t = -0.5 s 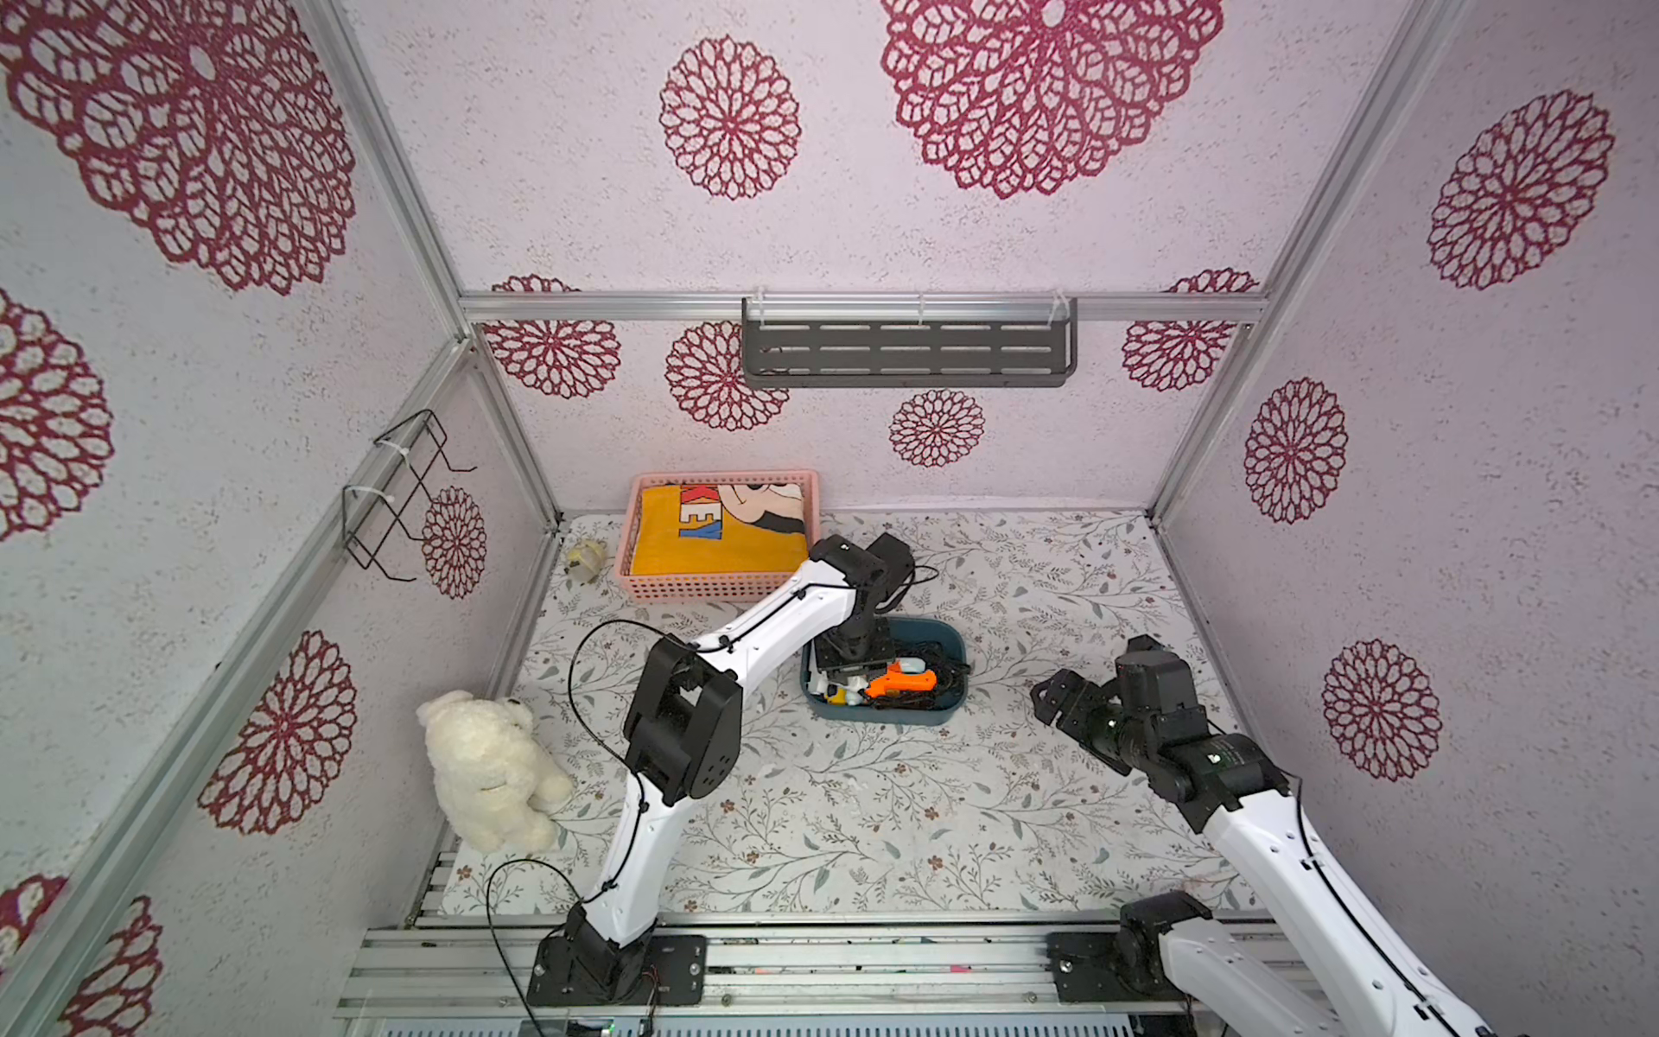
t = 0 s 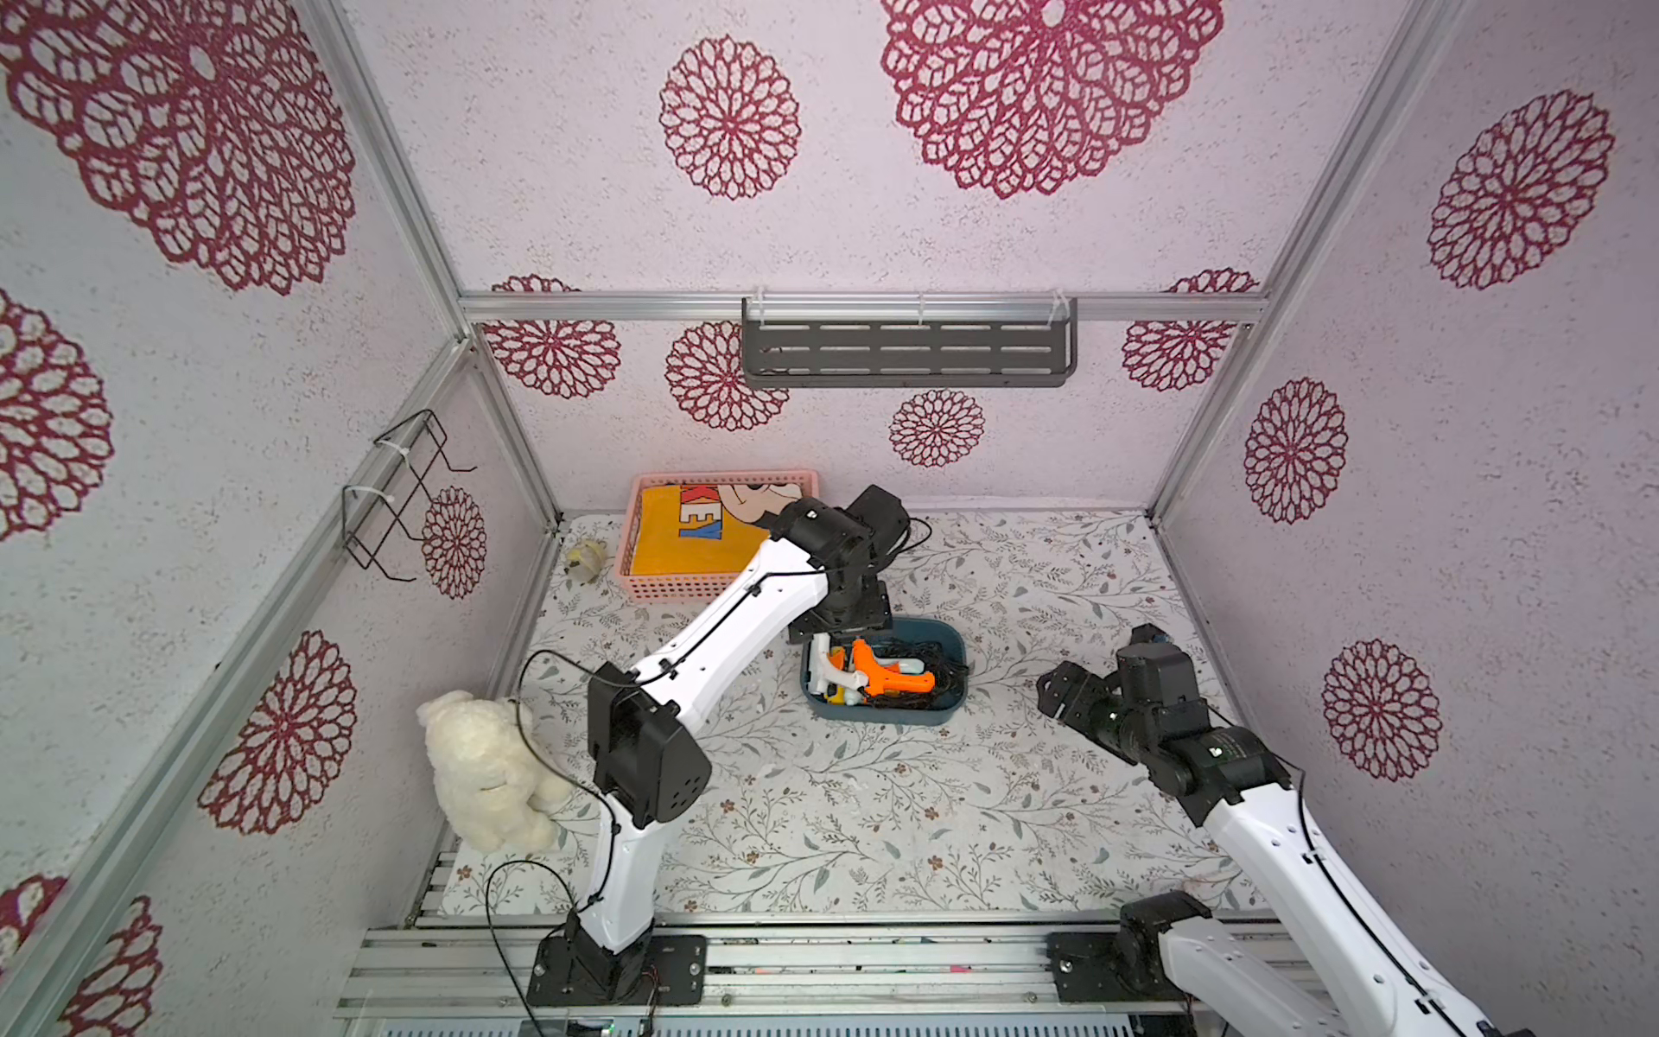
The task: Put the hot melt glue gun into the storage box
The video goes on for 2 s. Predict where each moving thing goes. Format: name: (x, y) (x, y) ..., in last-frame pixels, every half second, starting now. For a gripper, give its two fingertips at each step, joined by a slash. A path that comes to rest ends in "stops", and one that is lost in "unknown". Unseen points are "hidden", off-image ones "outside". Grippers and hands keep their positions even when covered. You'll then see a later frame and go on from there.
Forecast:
robot's left gripper: (813, 635)/(871, 628) (619, 643)/(697, 635) (541, 690)/(614, 657) (545, 683)/(608, 655) (555, 646)/(619, 624)
robot's right gripper: (1040, 681)/(1094, 714) (1065, 674)/(1139, 679) (1054, 667)/(1123, 671) (1072, 651)/(1141, 661) (1073, 649)/(1141, 659)

